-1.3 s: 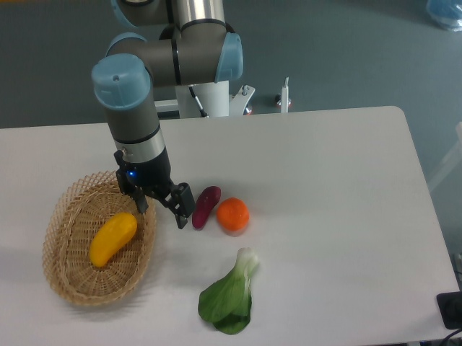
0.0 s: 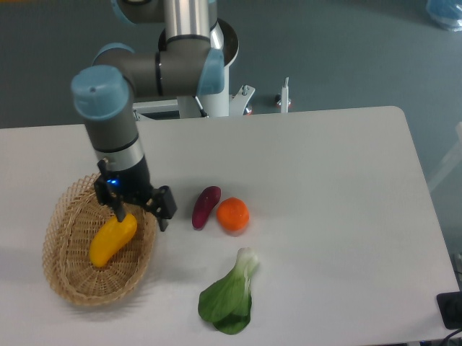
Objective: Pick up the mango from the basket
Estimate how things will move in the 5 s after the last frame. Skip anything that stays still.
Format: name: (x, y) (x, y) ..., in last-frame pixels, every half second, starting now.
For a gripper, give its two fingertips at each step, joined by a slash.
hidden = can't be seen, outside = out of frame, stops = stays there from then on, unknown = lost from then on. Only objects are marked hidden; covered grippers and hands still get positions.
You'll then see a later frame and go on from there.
yellow mango: (113, 239) (113, 239) (113, 239) (113, 239) (113, 239) (112, 239) (114, 243) (178, 227) (260, 205) (287, 191) (287, 187)
gripper: (164, 228)/(125, 219) (130, 235)/(95, 224) (127, 236)/(97, 218) (129, 240)/(99, 223) (130, 242)/(101, 225) (126, 240)/(106, 229) (122, 240)/(104, 230) (184, 237)/(163, 228) (278, 206)/(256, 196) (305, 191)/(283, 180) (304, 188)/(282, 177)

